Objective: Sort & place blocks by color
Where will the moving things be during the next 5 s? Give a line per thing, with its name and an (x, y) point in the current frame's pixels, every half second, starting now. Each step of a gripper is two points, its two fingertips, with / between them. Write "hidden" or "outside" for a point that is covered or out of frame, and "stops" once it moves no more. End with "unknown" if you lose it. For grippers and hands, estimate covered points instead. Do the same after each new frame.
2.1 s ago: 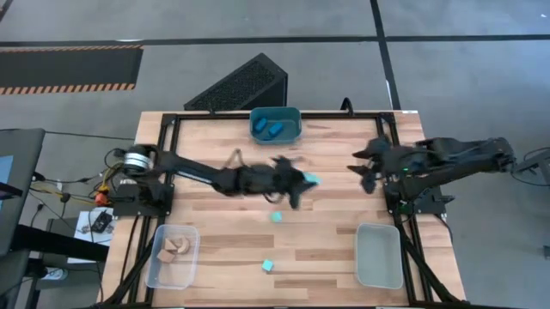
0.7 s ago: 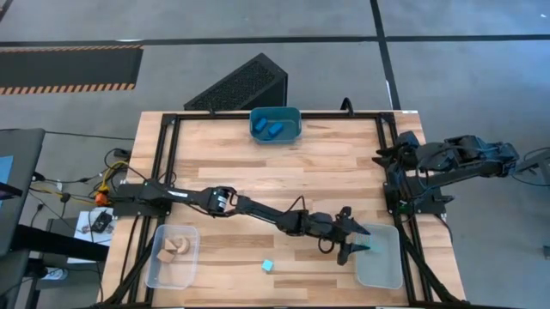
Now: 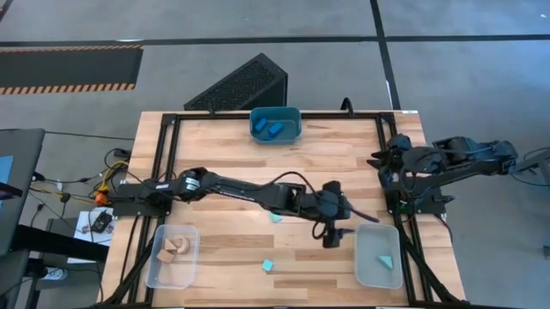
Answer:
teal cube: (276, 216) (276, 216) (276, 216) (276, 216) (275, 216) (276, 206) (278, 194) (280, 183) (286, 179) (288, 170) (283, 161)
robot's left gripper: (352, 207)/(353, 228) (311, 207)/(309, 221) (265, 193)/(267, 201) (232, 198)/(233, 206) (229, 201)/(230, 212) (238, 203)/(238, 215) (249, 184)/(253, 192) (271, 175)/(273, 176) (282, 180)/(285, 179) (282, 174)/(285, 174) (283, 161)/(284, 160)
robot's right gripper: (366, 162)/(371, 156) (362, 164)/(366, 159) (338, 163)/(341, 157) (289, 191)/(290, 185) (276, 220)/(275, 207) (278, 225)/(277, 212) (276, 213)/(276, 207) (280, 189)/(281, 180) (285, 185)/(285, 176) (285, 177)/(286, 168) (279, 165)/(280, 155)

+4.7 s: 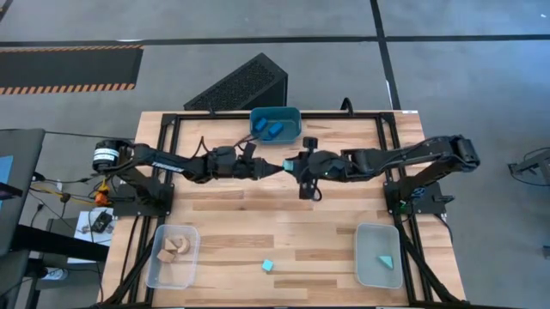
teal cube: (289, 166) (279, 157) (278, 155) (305, 176) (332, 196) (357, 223) (343, 256) (332, 274) stops
robot's left gripper: (282, 169)/(284, 168) (284, 158)/(284, 158) (283, 156)/(283, 157) (284, 172)/(284, 174) (329, 196)/(329, 199) (364, 225)/(363, 229) (368, 234)/(368, 241) (359, 226)/(359, 230) (346, 223)/(346, 225) (327, 203)/(327, 205) (301, 210)/(303, 216)
robot's right gripper: (286, 171)/(287, 162) (277, 163)/(279, 153) (278, 164)/(280, 154) (318, 171)/(325, 163) (354, 177)/(357, 171) (372, 180)/(374, 174) (374, 182)/(376, 177) (367, 184)/(370, 179) (363, 203)/(365, 198) (357, 211)/(358, 205) (338, 252)/(333, 238)

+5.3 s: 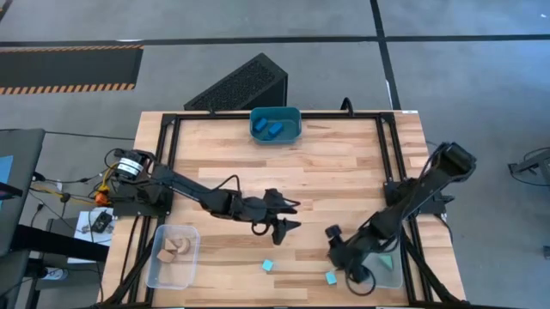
teal triangular block: (386, 261) (386, 266) (376, 282) stops
teal cube: (331, 277) hidden hidden hidden (308, 210) (306, 201) (304, 195) (310, 198) (322, 206) (348, 222) (375, 242)
grey plastic bin: (379, 256) (378, 263) (376, 270) stops
robot's left gripper: (298, 212)/(301, 223) (292, 221)/(296, 231) (292, 221)/(297, 230) (295, 221)/(300, 229) (298, 214)/(304, 220) (300, 199)/(306, 203) (301, 190)/(307, 194) (303, 188)/(304, 189) (314, 198)/(315, 200) (361, 226)/(361, 229) (378, 242)/(377, 245)
robot's right gripper: (336, 271)/(328, 257) (334, 285)/(325, 272) (329, 273)/(323, 264) (321, 259)/(317, 249) (312, 223)/(310, 213) (308, 206)/(308, 196) (303, 204)/(304, 193) (301, 198)/(302, 187) (323, 169)/(326, 156) (343, 168)/(346, 158) (343, 171)/(346, 161)

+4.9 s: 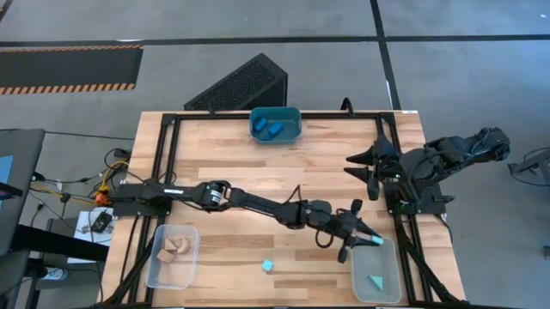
teal cube: (376, 240) (369, 248) (361, 249) stops
robot's left gripper: (380, 240)/(379, 244) (372, 248)/(371, 253) (370, 226)/(371, 239) (345, 202)/(346, 208) (322, 198)/(323, 202) (284, 201)/(285, 205) (257, 196)/(259, 200) (236, 219)/(241, 227) (227, 233)/(233, 240) stops
robot's right gripper: (344, 169)/(347, 160) (337, 175)/(340, 165) (334, 175)/(337, 165) (341, 160)/(343, 153) (350, 157)/(352, 151) (322, 180)/(324, 176) (290, 211)/(290, 207) (267, 243)/(265, 235) (273, 272)/(263, 260) (272, 270)/(262, 259) (271, 263)/(265, 254)

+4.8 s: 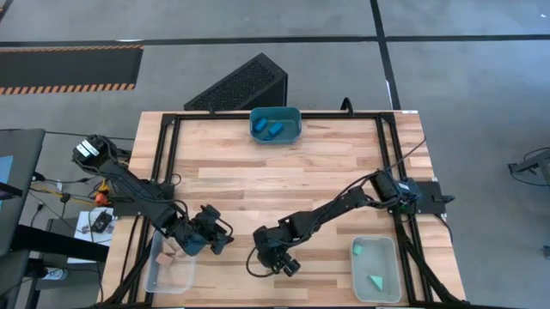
teal cube: hidden hidden hidden (297, 184) (299, 185) (301, 187) (317, 193) (349, 210) (364, 242) (370, 259) (373, 265)
robot's left gripper: (228, 232)/(234, 239) (237, 224)/(243, 230) (264, 194)/(267, 200) (294, 184)/(292, 187) (306, 182)/(306, 185) (306, 185)/(306, 187) (312, 186)/(313, 190) (354, 207)/(354, 212) (370, 240)/(369, 247) (371, 236)/(370, 249) (369, 222)/(366, 230)
robot's right gripper: (272, 268)/(264, 259) (277, 250)/(272, 241) (284, 206)/(283, 194) (291, 191)/(292, 179) (293, 195)/(295, 182) (296, 192)/(298, 178) (334, 182)/(338, 167) (345, 178)/(349, 166) (352, 183)/(356, 173) (355, 184)/(358, 173) (353, 176)/(357, 167)

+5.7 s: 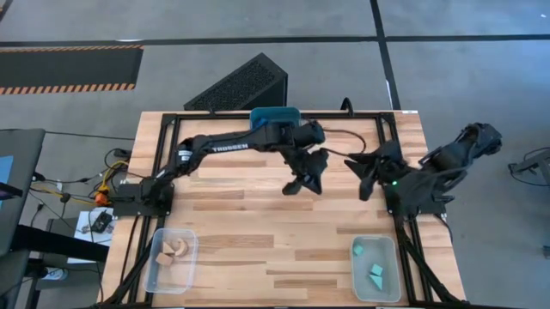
robot's left gripper: (320, 194)/(320, 194) (297, 181)/(297, 181) (269, 161)/(269, 161) (245, 152)/(245, 152) (230, 159)/(230, 159) (220, 162)/(220, 162) (217, 163)/(217, 163) (216, 167)/(216, 167) (212, 175)/(212, 175) (214, 181)/(214, 181) (217, 184)/(217, 184)
robot's right gripper: (345, 160)/(349, 154) (337, 159)/(342, 155) (328, 148)/(333, 143) (312, 149)/(315, 144) (306, 175)/(306, 175) (308, 179)/(308, 179) (335, 175)/(335, 175) (345, 176)/(345, 176) (353, 176)/(353, 176) (350, 175)/(350, 175) (353, 179)/(353, 179)

